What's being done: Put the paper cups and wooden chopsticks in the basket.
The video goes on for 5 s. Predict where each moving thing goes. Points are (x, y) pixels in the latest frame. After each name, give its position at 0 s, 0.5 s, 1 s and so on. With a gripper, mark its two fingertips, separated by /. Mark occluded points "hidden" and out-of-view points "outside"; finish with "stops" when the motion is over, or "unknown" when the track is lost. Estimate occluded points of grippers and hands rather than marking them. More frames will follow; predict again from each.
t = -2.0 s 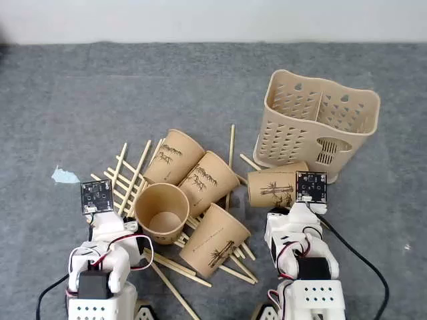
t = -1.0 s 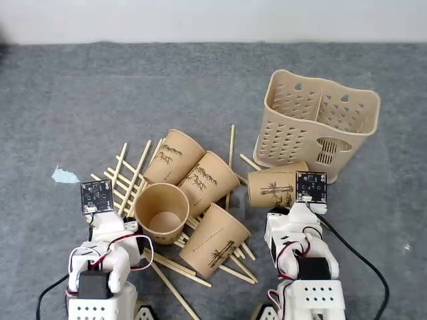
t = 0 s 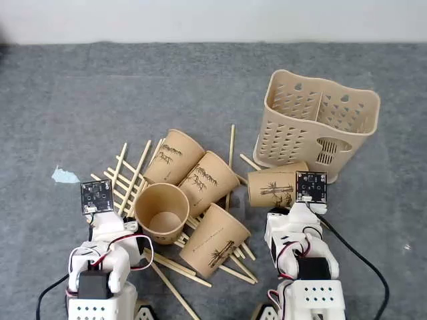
brown paper cup: (279, 185) (279, 187) (278, 193) (286, 210) (293, 227) (301, 245) (308, 263) stops
brown paper cup: (214, 241) (214, 241) (214, 241) (214, 241) (212, 243) (208, 247) (205, 250) (206, 246) (228, 203) (287, 135) (345, 92)
brown paper cup: (172, 160) (172, 160) (172, 160) (172, 160) (170, 160) (167, 161) (164, 161) (163, 164) stops
wooden chopstick: (206, 258) (206, 258) (206, 258) (206, 258) (204, 260) (203, 262) (202, 264) (201, 267) stops
wooden chopstick: (163, 263) (163, 263) (163, 263) (163, 263) (163, 264) (162, 266) (161, 267) (158, 271) stops
wooden chopstick: (217, 242) (217, 242) (217, 242) (217, 242) (216, 244) (214, 246) (212, 248) stops
right gripper: (291, 217)/(296, 217) (282, 217)/(288, 217) (284, 221)/(289, 221) (296, 220)/(303, 218) (275, 224)/(284, 219) (246, 229)/(258, 221) (217, 235)/(231, 223) (221, 231)/(228, 226) (248, 192)/(252, 189) (311, 138)/(315, 135) (362, 104)/(366, 102)

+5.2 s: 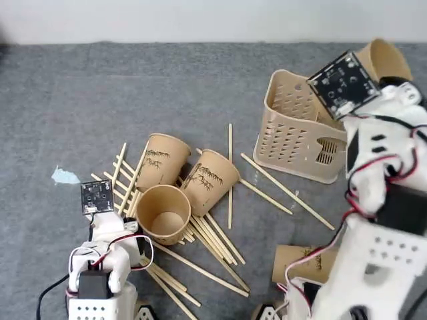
brown paper cup: (364, 81) (366, 81) (354, 101) (345, 117) stops
right gripper: (376, 95)/(380, 92) (372, 90)/(376, 87) (358, 108)/(362, 105) (351, 122)/(374, 96) (338, 153)/(357, 132) (330, 192)/(351, 178) (327, 228)/(350, 223) (329, 248)/(351, 250) (321, 254)/(342, 256) (315, 252)/(337, 253) (311, 249)/(334, 251)

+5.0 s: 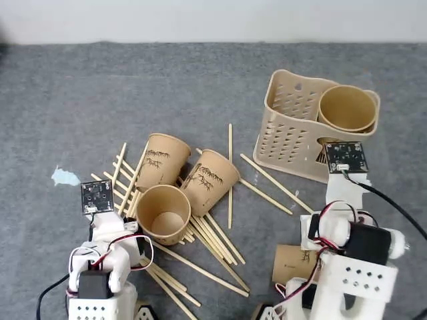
brown paper cup: (163, 215) (163, 215) (163, 215) (163, 215) (163, 215) (163, 214) (163, 212) (166, 208) (186, 184) (241, 123) (338, 97)
right gripper: (311, 249)/(334, 251) (311, 250)/(333, 252) (310, 248)/(332, 251) (291, 230)/(314, 229) (240, 210)/(262, 202) (207, 206)/(224, 197) (195, 208)/(205, 203) (188, 207)/(192, 205) (209, 180)/(213, 178) (265, 125)/(269, 123) (358, 108)/(362, 109)

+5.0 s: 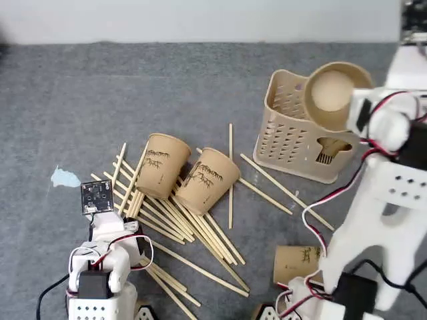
brown paper cup: (338, 97) (341, 102) (344, 107) (347, 112) stops
right gripper: (358, 108)/(362, 109) (357, 107)/(366, 108) (357, 105)/(370, 107) (356, 104)/(374, 107) (339, 129)/(359, 131) (326, 168)/(347, 170) (318, 205)/(339, 206) (314, 223)/(335, 224) (311, 231)/(332, 233) (308, 234)/(329, 235) (293, 235)/(315, 232)

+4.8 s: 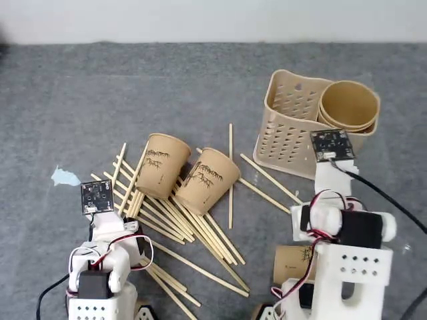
brown paper cup: (310, 267) (310, 267) (310, 266) (310, 264) (310, 258) stops
brown paper cup: (207, 181) (207, 181) (207, 181) (207, 181) (203, 184) (186, 180) (180, 178) (182, 173) (186, 165) (183, 156) (207, 118)
brown paper cup: (163, 165) (163, 165) (163, 165) (163, 165) (163, 165) (150, 151) (149, 149) (146, 144) (137, 133) (126, 123) (83, 110)
wooden chopstick: (200, 269) (200, 269) (200, 269) (200, 269) (200, 269) (193, 280) (191, 284) stops
right gripper: (305, 237)/(326, 237) (276, 225)/(297, 220) (248, 194)/(268, 186) (227, 178)/(245, 170) (215, 177)/(233, 167) (206, 179)/(221, 167) (204, 176)/(219, 162) (202, 174)/(217, 160) (200, 176)/(214, 162) (200, 172)/(207, 163) (235, 142)/(240, 135)

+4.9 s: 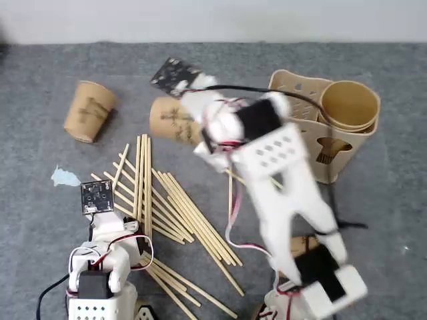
brown paper cup: (188, 123) (284, 95) (367, 85) (392, 82) (378, 71) (380, 67) (378, 84) (374, 88) (364, 95) (353, 103) (350, 105)
brown paper cup: (90, 111) (53, 105) (81, 109) (102, 115) (119, 124) (122, 125) stops
right gripper: (216, 147)/(221, 140) (311, 121)/(316, 115) (387, 109)/(392, 103) (412, 103)/(416, 97) (408, 88)/(409, 82) (411, 80)/(412, 73) (406, 98)/(406, 91) (403, 105)/(408, 86) (403, 125)/(410, 100) (405, 150)/(412, 120) (375, 203)/(389, 188)

